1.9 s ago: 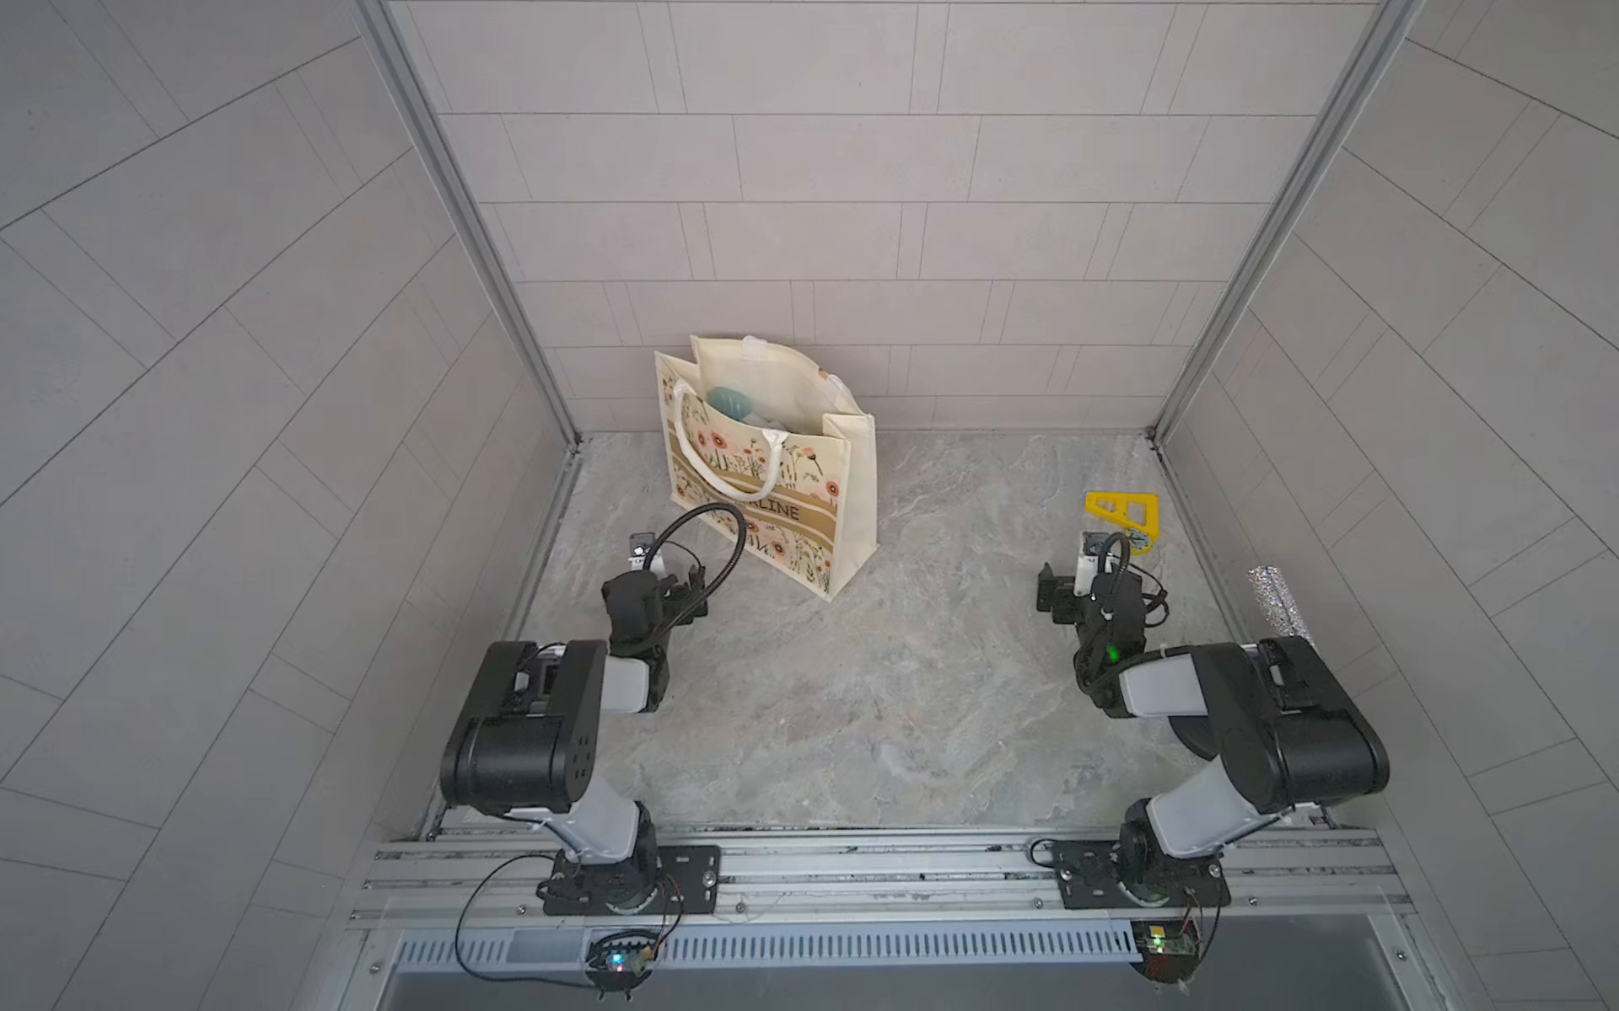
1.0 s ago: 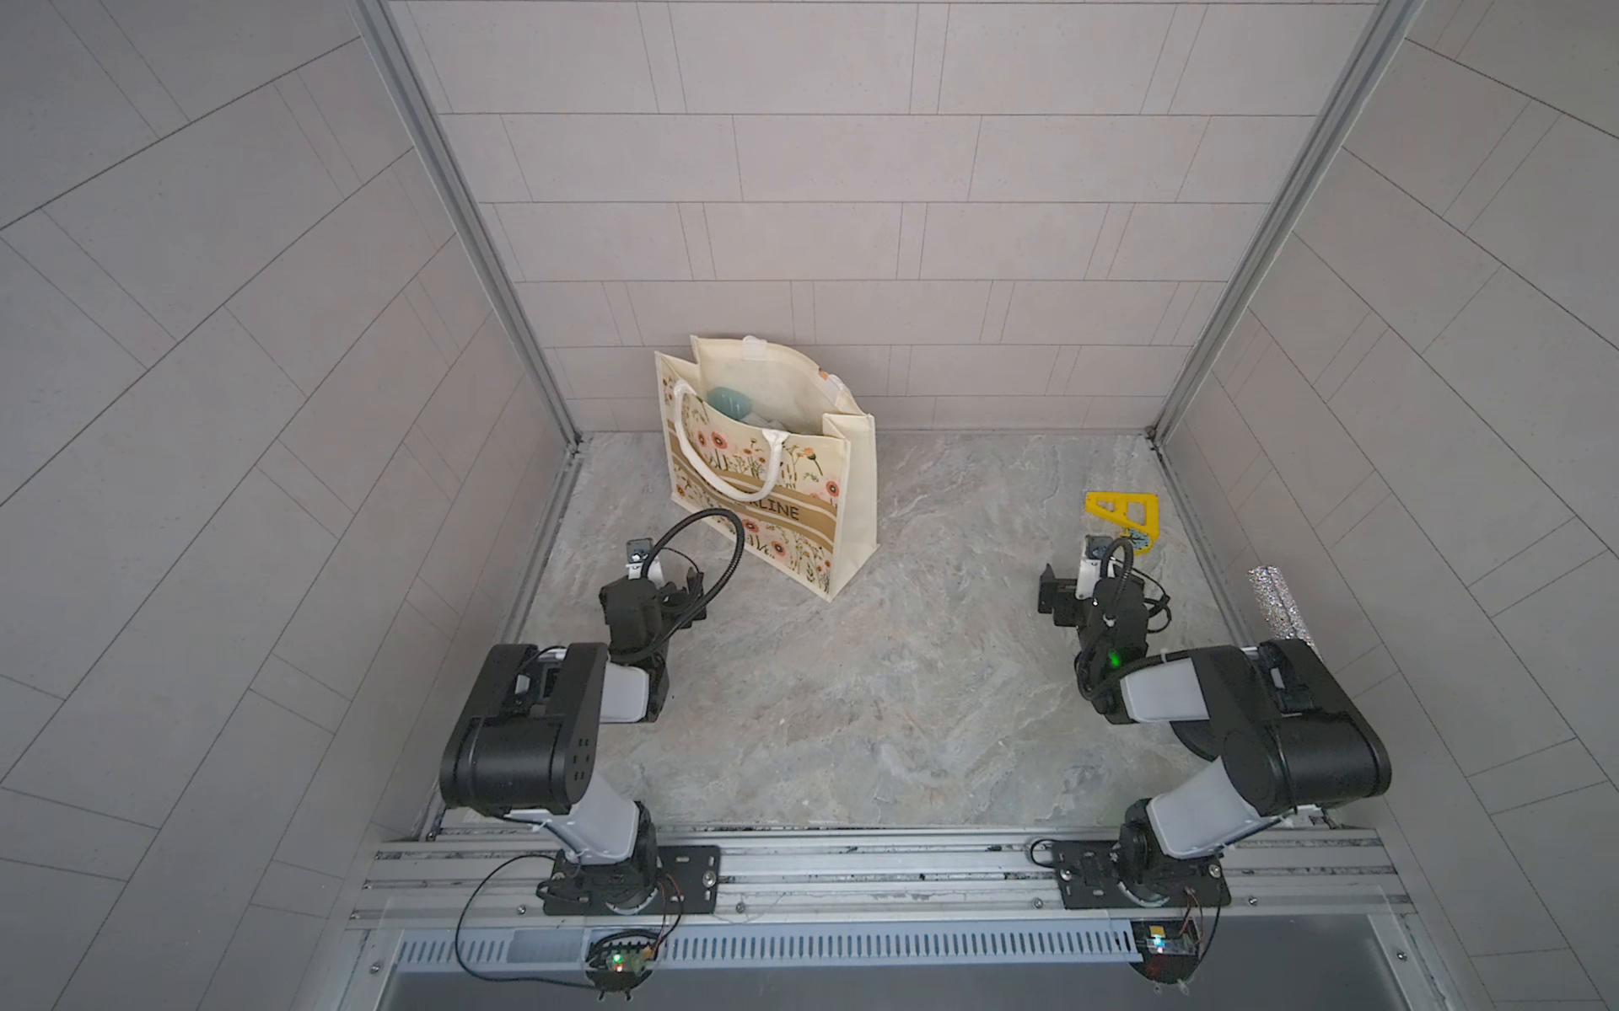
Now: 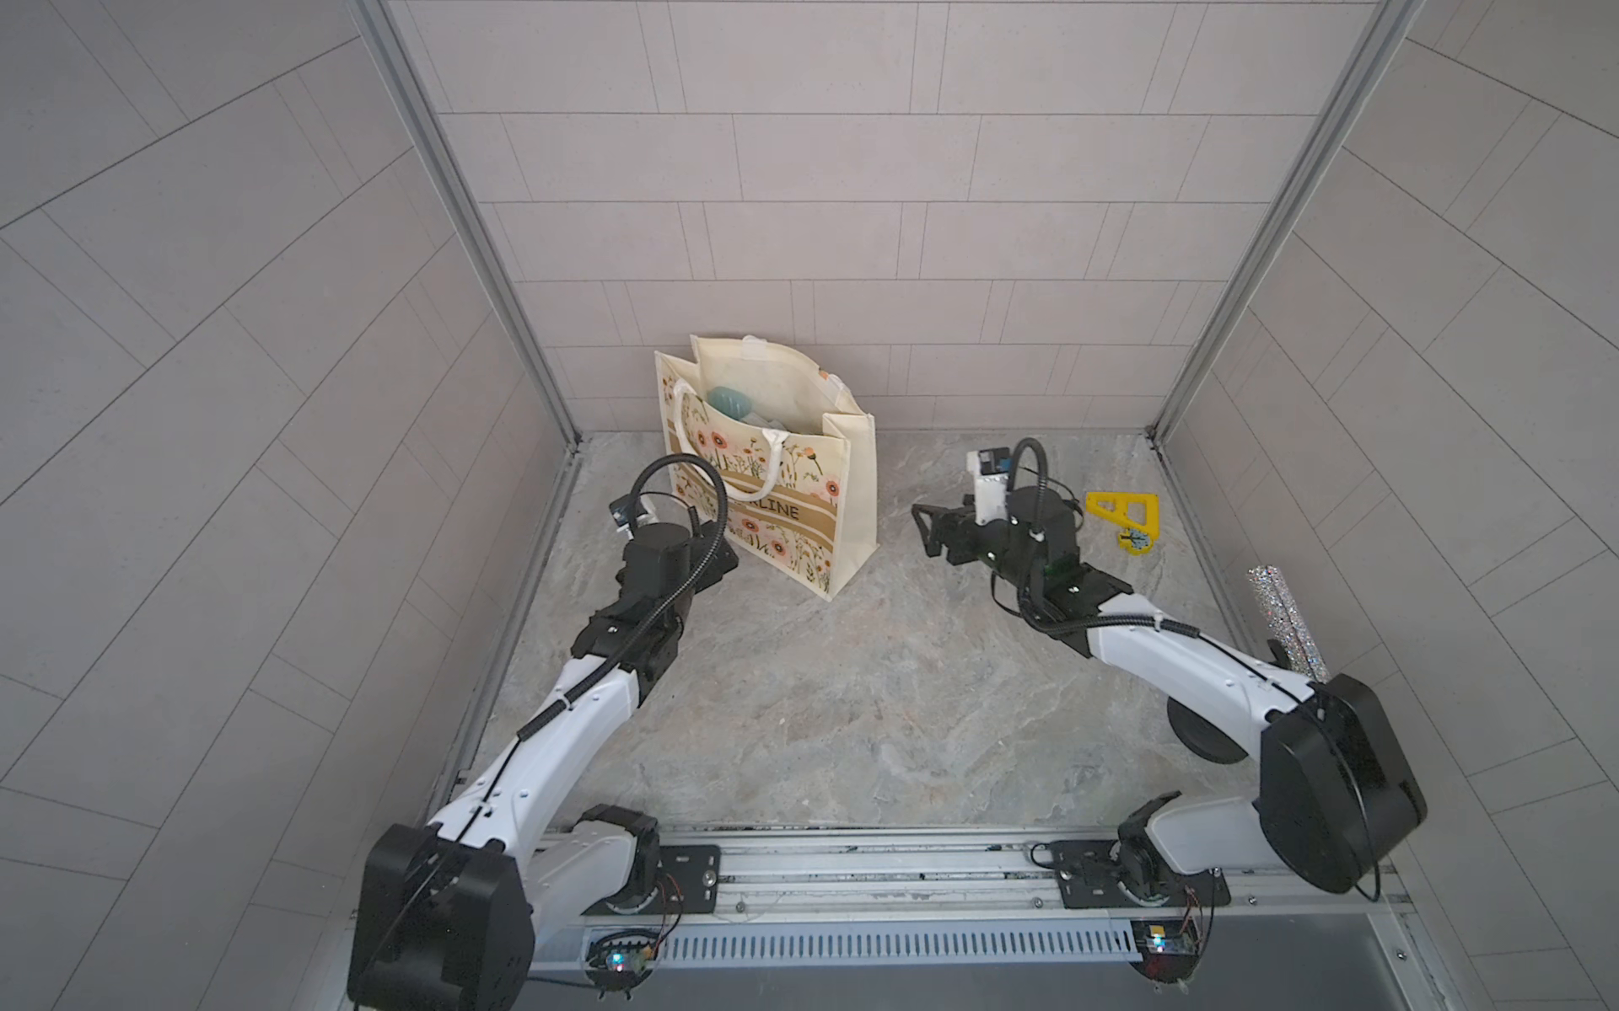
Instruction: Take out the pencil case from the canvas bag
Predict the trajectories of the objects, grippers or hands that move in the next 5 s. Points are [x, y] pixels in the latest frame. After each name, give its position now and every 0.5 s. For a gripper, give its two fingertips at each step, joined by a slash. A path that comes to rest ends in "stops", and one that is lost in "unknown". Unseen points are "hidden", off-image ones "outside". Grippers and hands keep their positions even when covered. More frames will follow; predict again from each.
floral canvas bag: [766, 465] [766, 465] [766, 465] [762, 496] [759, 503] [757, 509] [754, 511] [713, 521] [670, 541] [721, 557] [729, 581]
pink pencil case: hidden hidden hidden hidden hidden hidden hidden hidden hidden [728, 560] [718, 596]
translucent white pencil case: [756, 442] [756, 442] [756, 442] [759, 475] [758, 482] [757, 487] [754, 488] [731, 516] [703, 543] hidden hidden
dark green pencil case: hidden hidden hidden [736, 463] [736, 467] [736, 472] [734, 473] [718, 498] [691, 538] [738, 533] [744, 561]
light teal pencil case: [731, 420] [731, 420] [731, 420] [757, 438] [760, 445] [761, 451] [761, 452] [756, 478] [724, 523] [772, 506] [782, 538]
black pencil case: hidden hidden hidden [718, 465] [718, 471] [718, 477] [713, 475] [696, 485] [685, 511] [734, 505] [749, 533]
translucent rounded pencil case: hidden hidden hidden hidden hidden hidden hidden [741, 531] [696, 559] hidden hidden
left gripper: [713, 543]/[731, 556] [732, 546]/[748, 568] [717, 539]/[732, 562] [673, 458]/[684, 478] [677, 447]/[685, 466] [684, 441]/[690, 459] [680, 455]/[685, 473] [637, 437]/[643, 455] [678, 455]/[683, 470] [735, 507]/[729, 523] [754, 543]/[744, 559]
right gripper: [913, 513]/[921, 505] [863, 454]/[871, 449] [851, 443]/[858, 435] [796, 511]/[803, 506] [783, 527]/[791, 521] [774, 539]/[781, 531] [772, 541]/[779, 533] [863, 518]/[870, 511] [956, 526]/[966, 518] [911, 591]/[922, 580] [860, 642]/[873, 629]

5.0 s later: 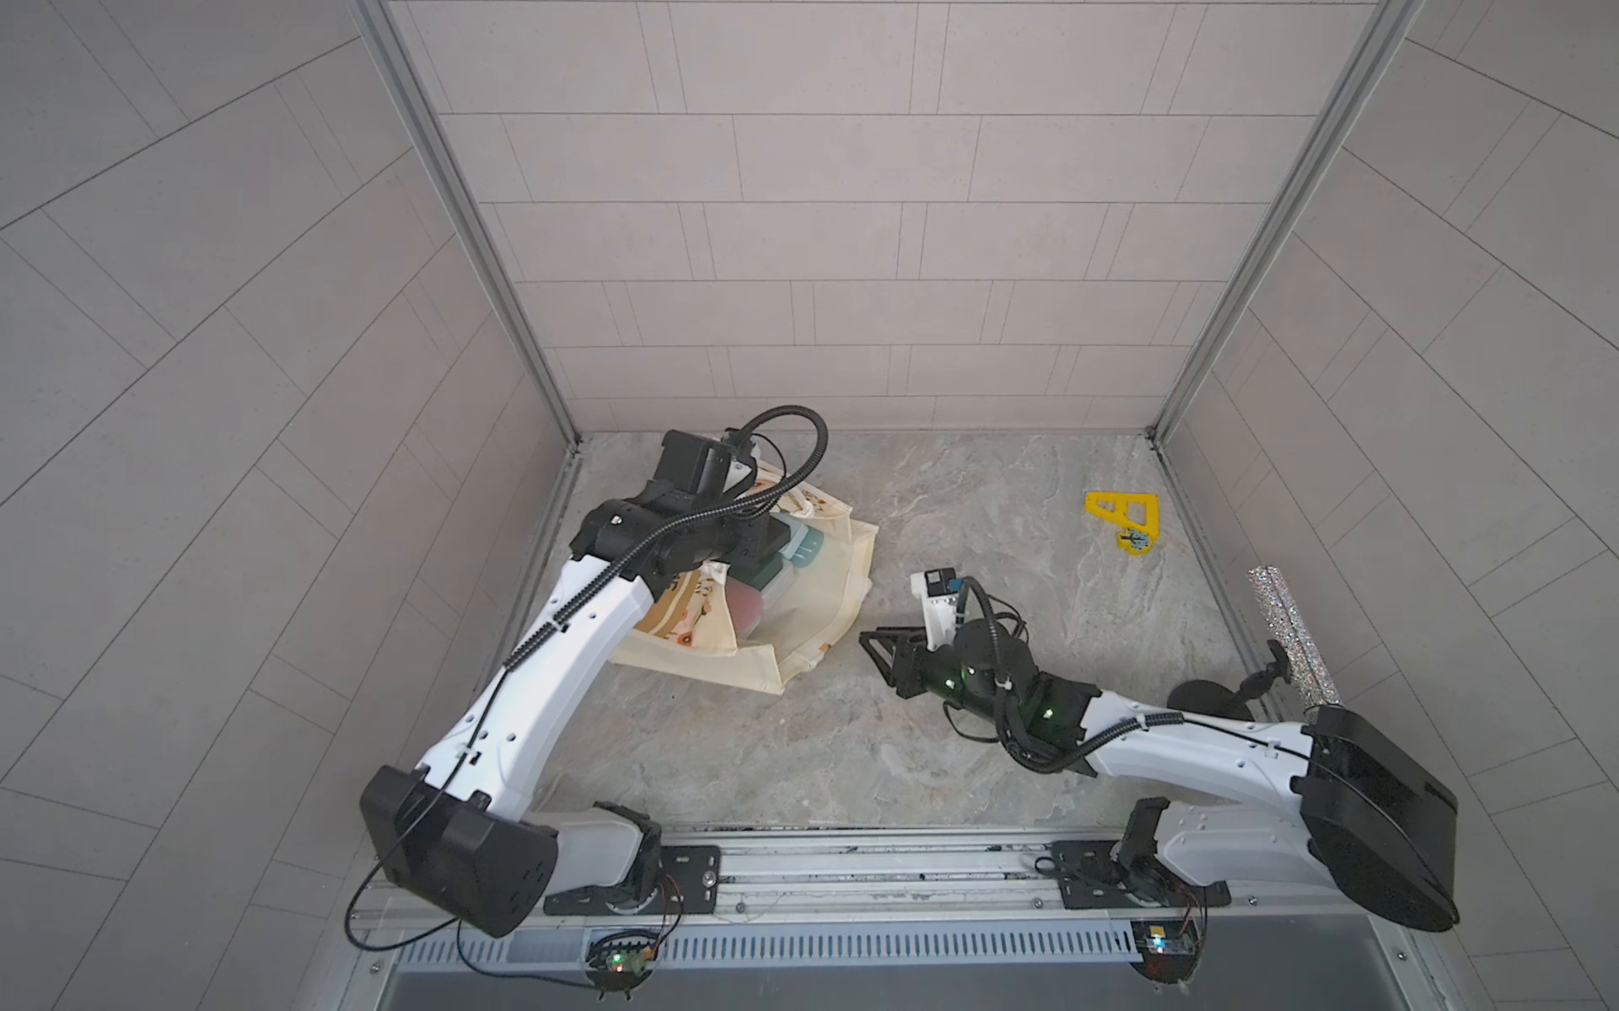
floral canvas bag: [729, 581] [732, 596] [737, 611] [739, 618] [739, 619] [739, 619] [741, 617] [741, 615] [737, 603] [730, 590] [724, 576]
pink pencil case: [718, 596] [709, 611] [703, 627] [701, 636] [701, 637] [706, 638] [717, 641] [742, 647] [824, 637] [933, 617] [1042, 596]
dark green pencil case: [744, 561] [747, 583] [750, 602] [751, 611] [751, 612] [753, 610] [757, 606] [762, 602] [760, 589] [755, 573] [749, 556]
light teal pencil case: [782, 538] [787, 556] [791, 577] [792, 588] [792, 589] [795, 588] [800, 587] [804, 585] [797, 570] [788, 552] [779, 533]
black pencil case: [749, 533] [752, 551] [754, 571] [754, 580] [754, 581] [756, 581] [760, 581] [765, 580] [762, 565] [754, 547] [746, 528]
translucent rounded pencil case: hidden hidden [703, 657] [702, 659] [701, 660] [701, 660] [703, 660] [703, 658] [706, 643] [711, 624] [716, 604]
left gripper: [754, 543]/[744, 559] [743, 565]/[731, 580] [730, 589]/[717, 603] [722, 600]/[709, 613] [721, 602]/[708, 614] [721, 602]/[708, 614] [721, 602]/[708, 614] [724, 600]/[712, 612] [734, 584]/[722, 597] [743, 564]/[731, 578] [751, 543]/[741, 559]
right gripper: [860, 642]/[873, 629] [800, 649]/[817, 635] [771, 658]/[791, 641] [752, 669]/[775, 650] [718, 682]/[741, 662] [713, 681]/[733, 663] [720, 673]/[735, 661] [746, 682]/[759, 670] [826, 671]/[839, 660] [931, 642]/[942, 634] [1035, 614]/[1045, 609]

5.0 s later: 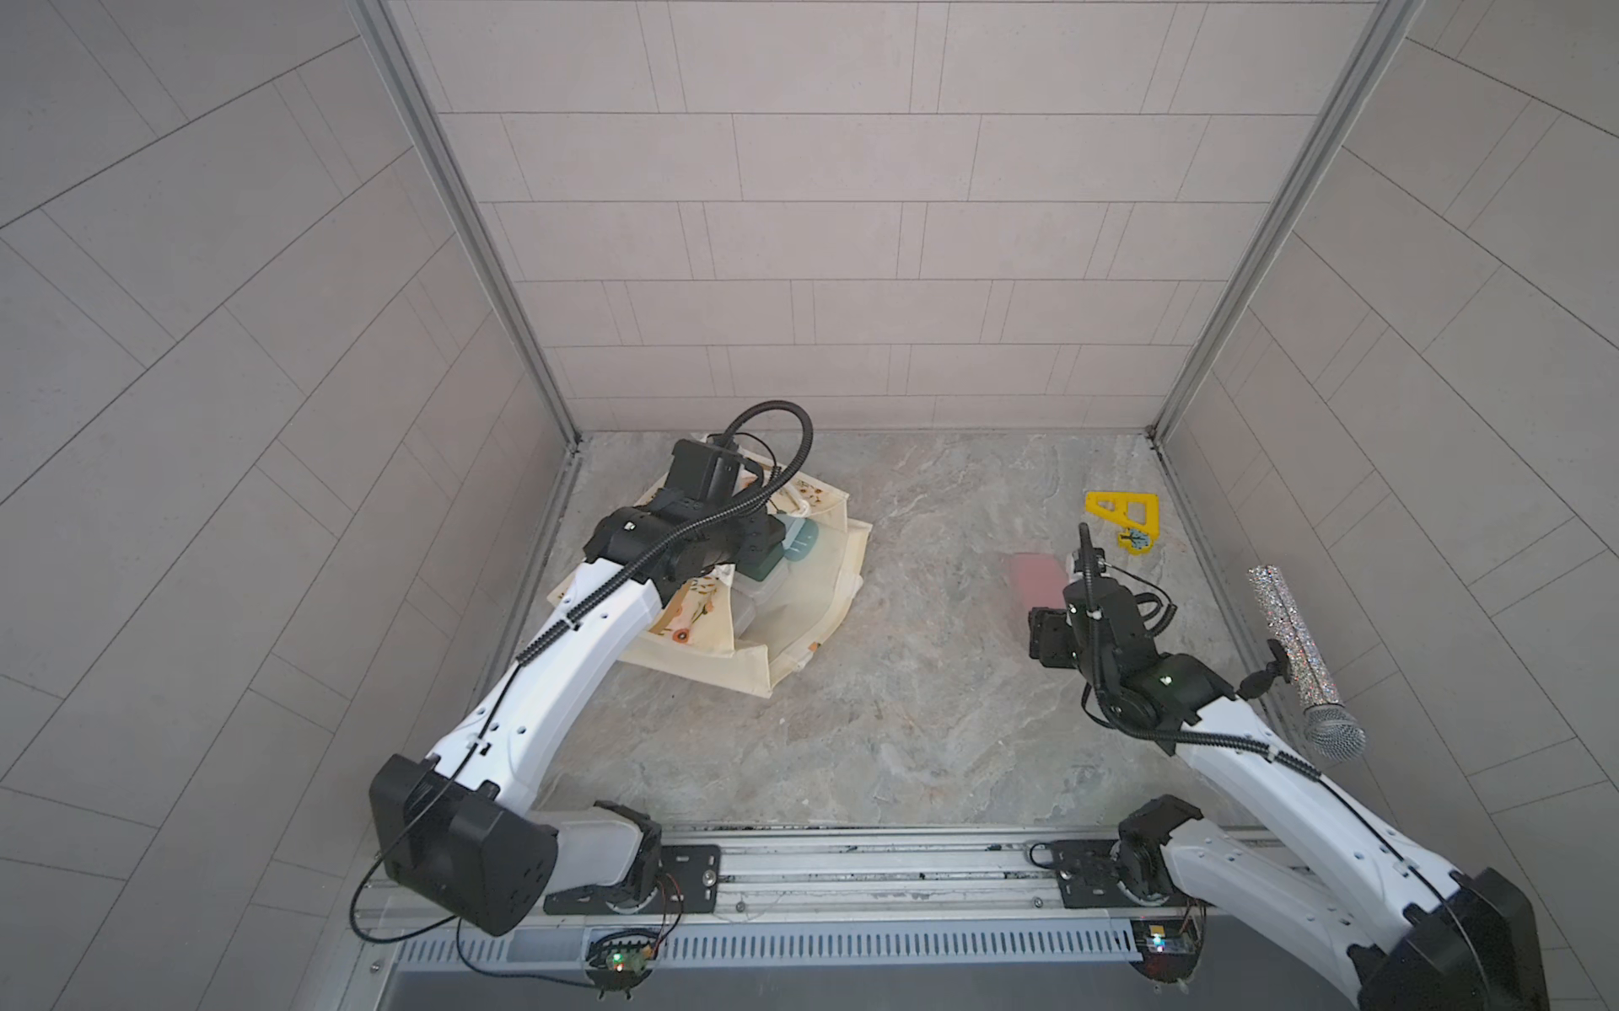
pink pencil case: [1042, 596] [1036, 546] [1033, 516] [1038, 515] stops
right gripper: [1035, 614]/[1045, 609] [1030, 559]/[1041, 554] [1028, 534]/[1038, 529] [1025, 533]/[1041, 528] [973, 555]/[987, 546] [885, 596]/[897, 582] [797, 599]/[810, 584] [772, 572]/[790, 551] [769, 558]/[792, 535] stops

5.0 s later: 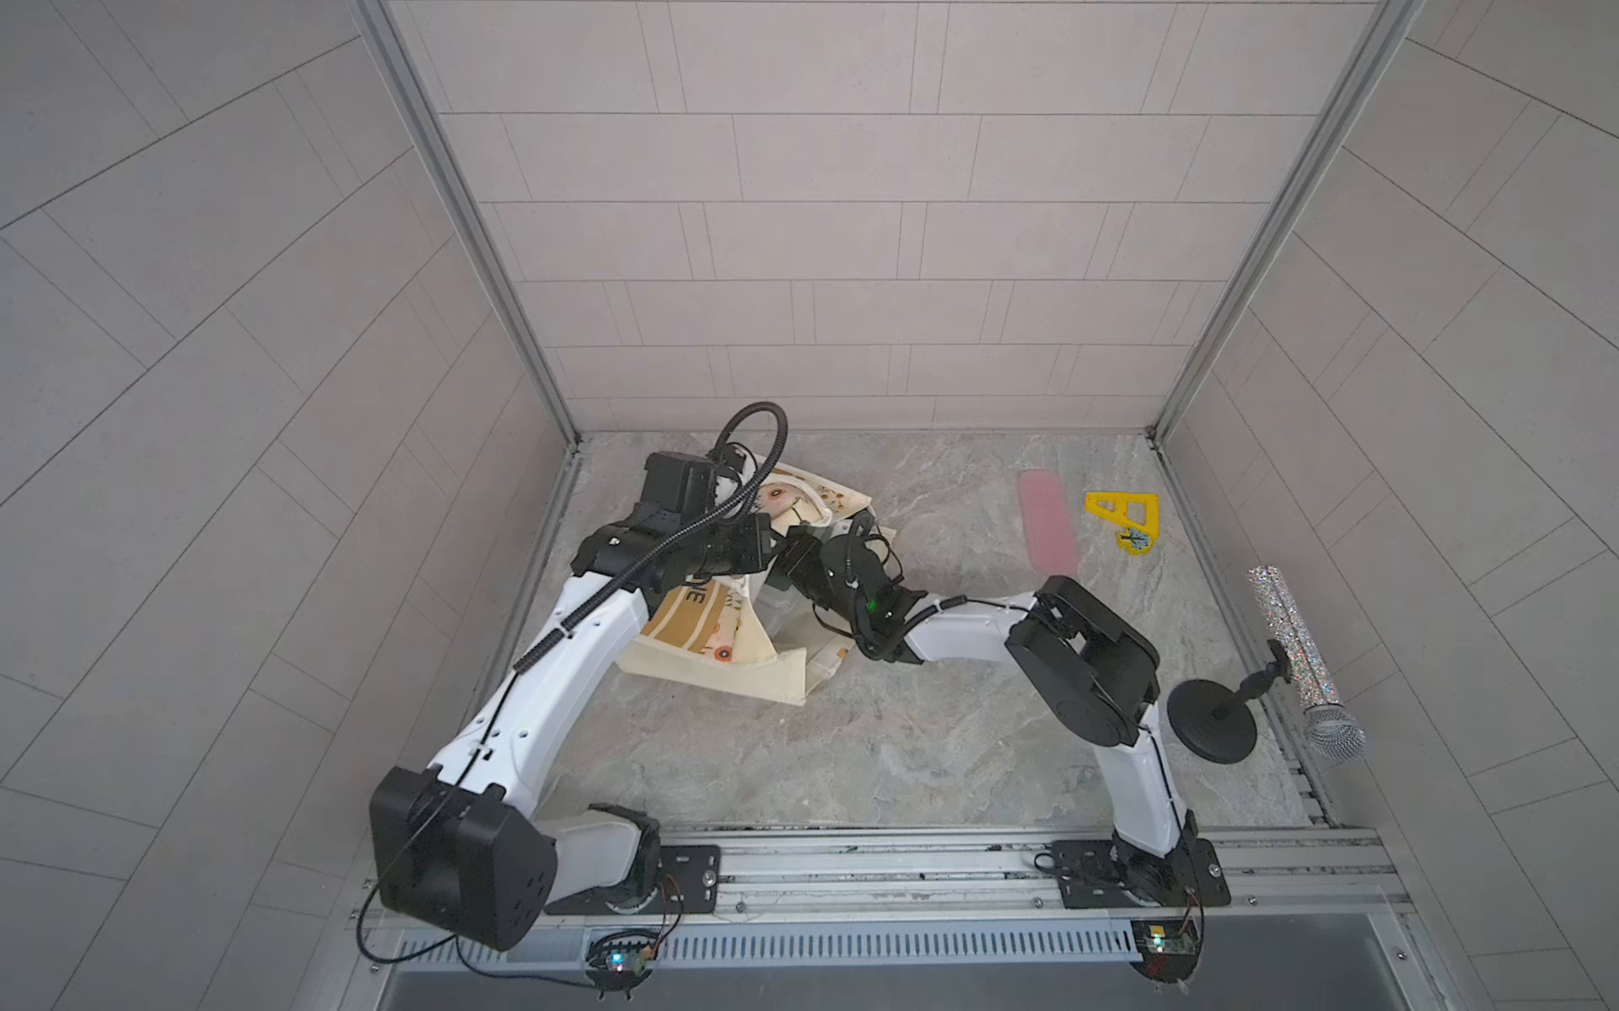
floral canvas bag: [734, 581] [731, 581] [731, 581] [738, 592] [741, 601] [740, 611] [745, 621] [751, 628] stops
translucent white pencil case: [746, 591] [746, 591] [746, 591] [753, 599] [754, 607] [746, 618] [745, 626] [748, 632] stops
dark green pencil case: [769, 564] [769, 564] [772, 564] [775, 573] [775, 581] [769, 593] [767, 604] [770, 615] stops
light teal pencil case: [802, 543] [802, 543] [802, 543] [804, 552] [803, 562] [800, 576] [804, 586] [812, 598] stops
black pencil case: [769, 536] [769, 536] [769, 536] [773, 545] [773, 555] [769, 573] [770, 583] [774, 593] stops
left gripper: [756, 548]/[749, 564] [754, 548]/[746, 564] [754, 551]/[746, 566] [763, 564]/[755, 579] [766, 579]/[758, 594] [755, 602]/[744, 617] [748, 617]/[735, 629] [743, 629]/[730, 640] stops
right gripper: [772, 551]/[792, 531] [777, 559]/[794, 541] [817, 561]/[832, 548] [806, 561]/[821, 545] [803, 575]/[818, 561] [810, 638]/[825, 626] [779, 666]/[797, 653] stops

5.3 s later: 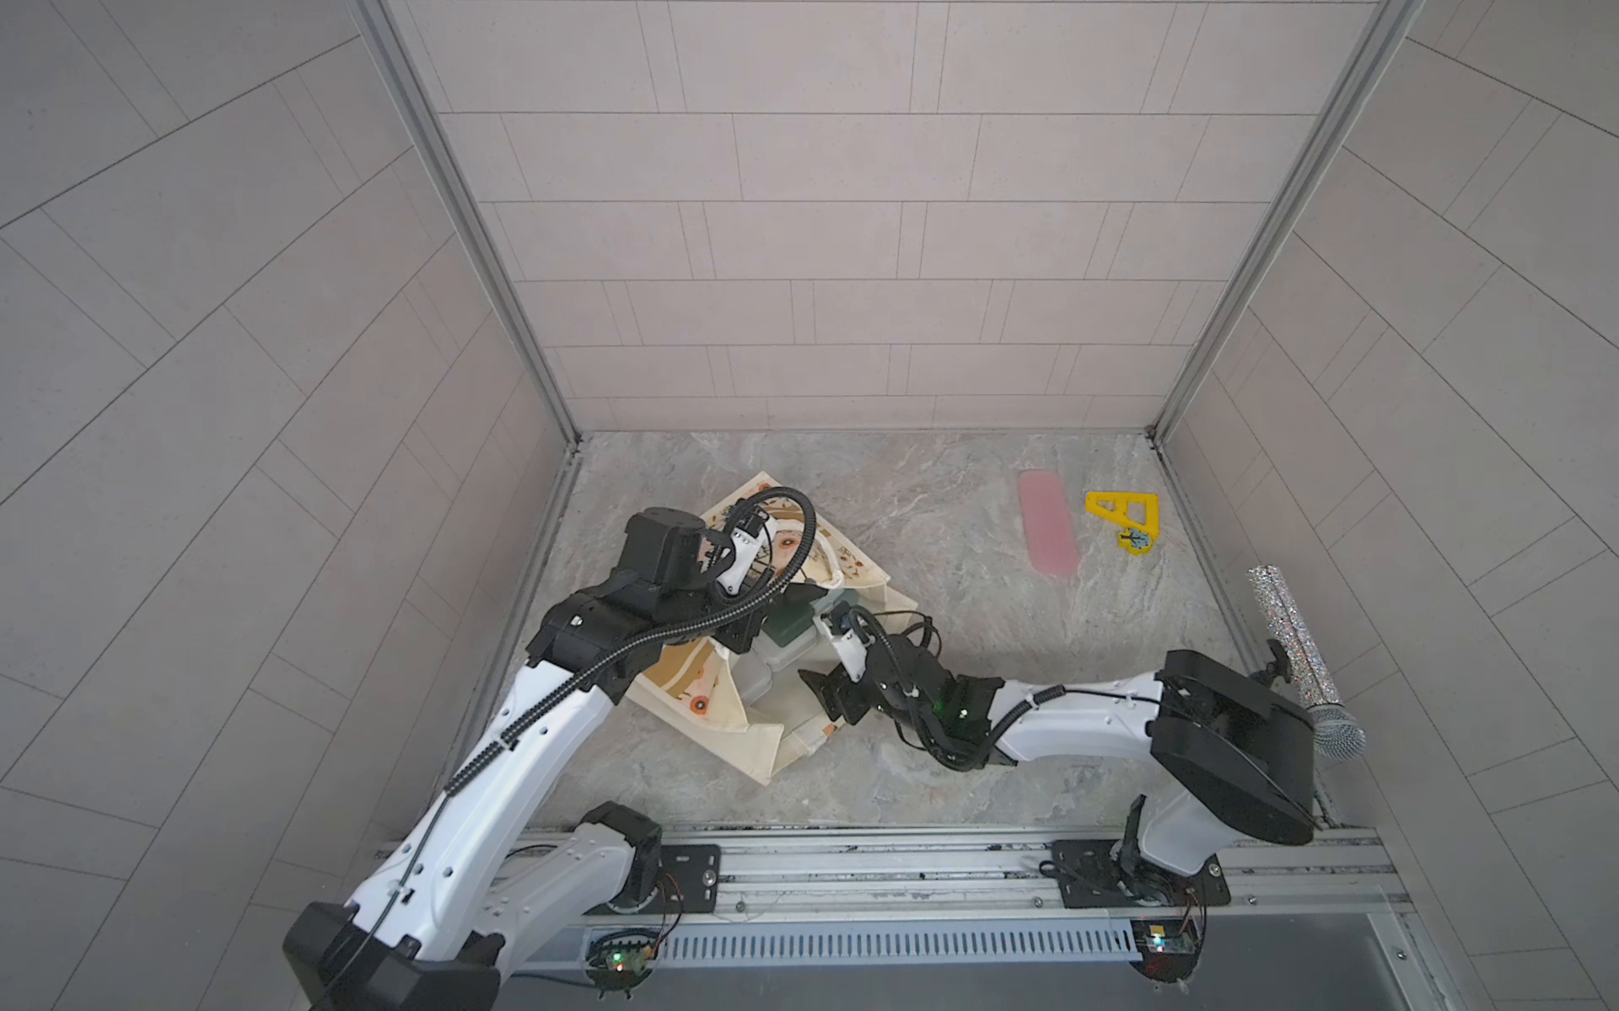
floral canvas bag: [754, 627] [759, 624] [761, 624] [761, 626] [761, 626] [761, 624] [757, 615] [744, 604] [730, 595] [723, 590] [712, 585]
translucent white pencil case: [754, 634] [761, 632] [761, 630] [763, 631] [781, 639] [809, 652] [854, 652] [890, 647] [917, 643] [956, 628] [978, 573]
dark green pencil case: [777, 614] [782, 612] [784, 610] [786, 611] [797, 617] [815, 627] [829, 621] [827, 613] [812, 615] [807, 619] [799, 613]
light teal pencil case: [820, 599] [825, 596] [830, 596] [832, 598] [830, 596] [827, 591] [819, 582] [806, 571] [793, 565] [787, 564] [779, 559]
black pencil case: [787, 591] [794, 586] [794, 585] [794, 585] [794, 584] [794, 581] [790, 575] [778, 566] [765, 559] [760, 556] [754, 552]
translucent rounded pencil case: [734, 667] [741, 662] [743, 662] [744, 664] [746, 664] [749, 662] [746, 651] [733, 640] [717, 634] [712, 631] [706, 624]
left gripper: [741, 627]/[729, 637] [749, 622]/[736, 632] [747, 622]/[735, 632] [745, 623]/[732, 633] [745, 624]/[732, 634] [746, 624]/[734, 634] [746, 613]/[734, 623] [741, 602]/[728, 612] [732, 595]/[720, 605] [731, 587]/[718, 598] [731, 574]/[719, 588]
right gripper: [797, 675]/[820, 660] [789, 680]/[812, 662] [768, 664]/[789, 648] [767, 659]/[783, 647] [794, 672]/[806, 662] [835, 693]/[847, 682] [874, 693]/[887, 682] [905, 689]/[917, 679] [923, 686]/[935, 676] [950, 659]/[963, 651] [963, 591]/[976, 586]

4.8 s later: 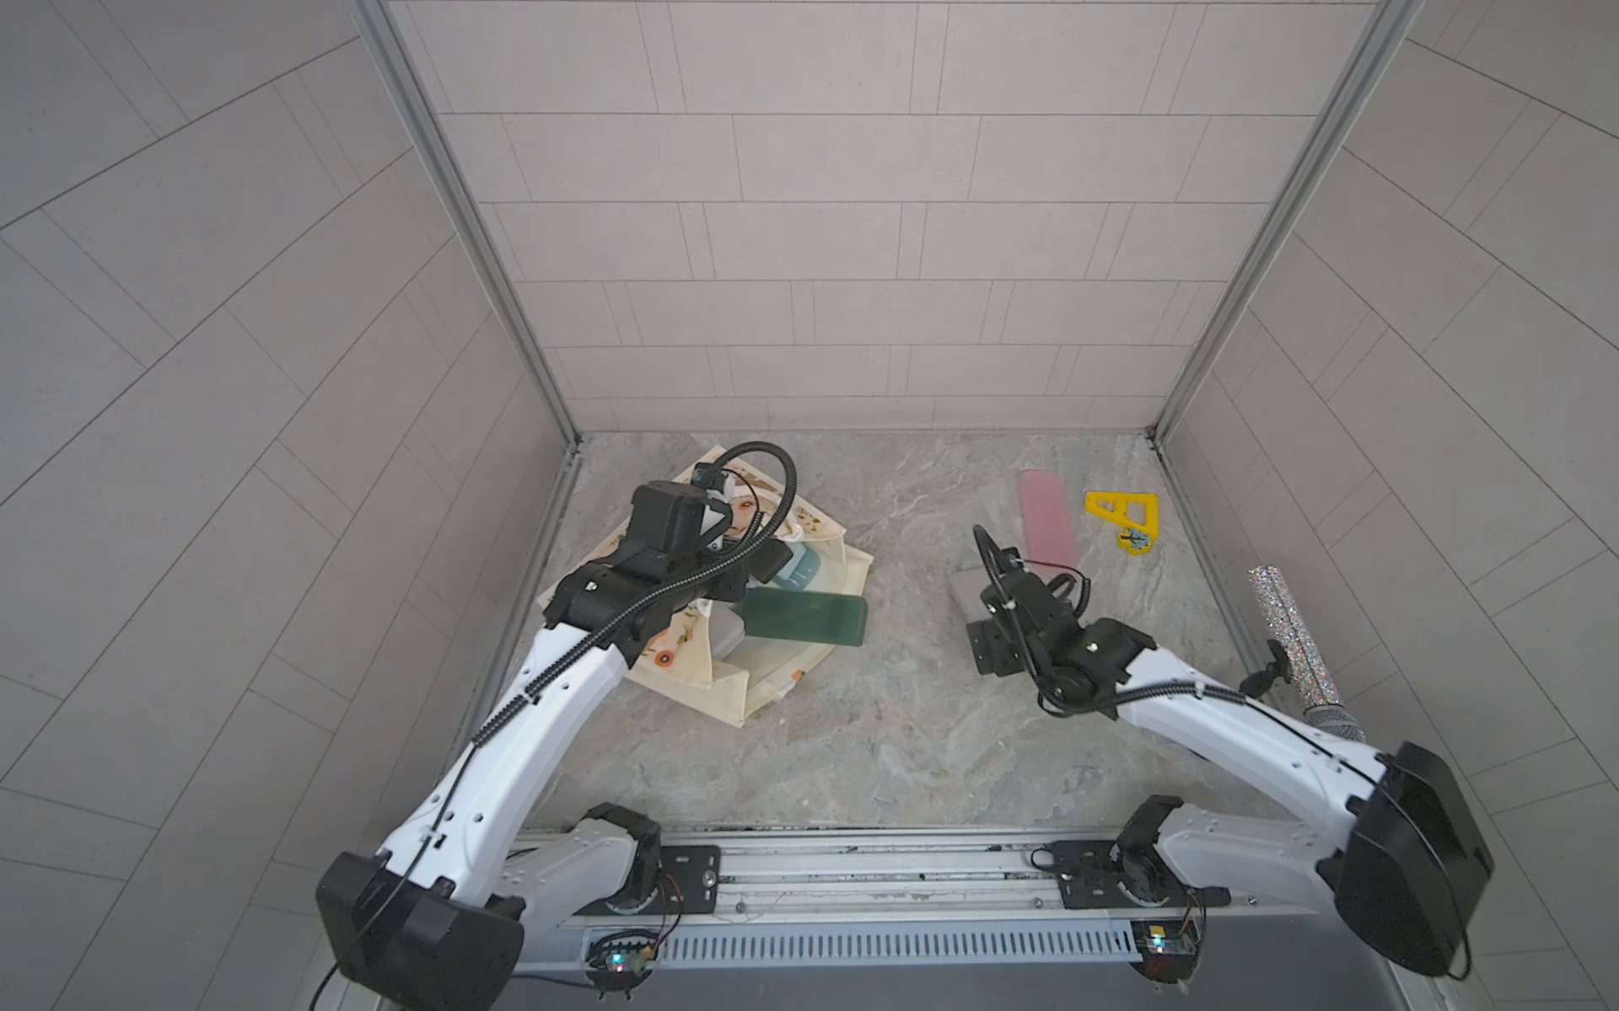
translucent white pencil case: [981, 607] [974, 535] [975, 516] [980, 518] stops
dark green pencil case: [802, 617] [796, 609] [798, 608] [807, 614] [811, 615] [818, 618] [825, 629] [827, 632] [827, 632] [827, 632] [839, 620]
right gripper: [969, 627]/[981, 622] [957, 551]/[970, 546] [957, 533]/[970, 528] [957, 537]/[978, 531] [958, 550]/[980, 544] [914, 613]/[931, 600] [881, 626]/[897, 611] [868, 629]/[881, 619] [868, 629]/[876, 624] [865, 632]/[873, 627] [882, 620]/[889, 615]

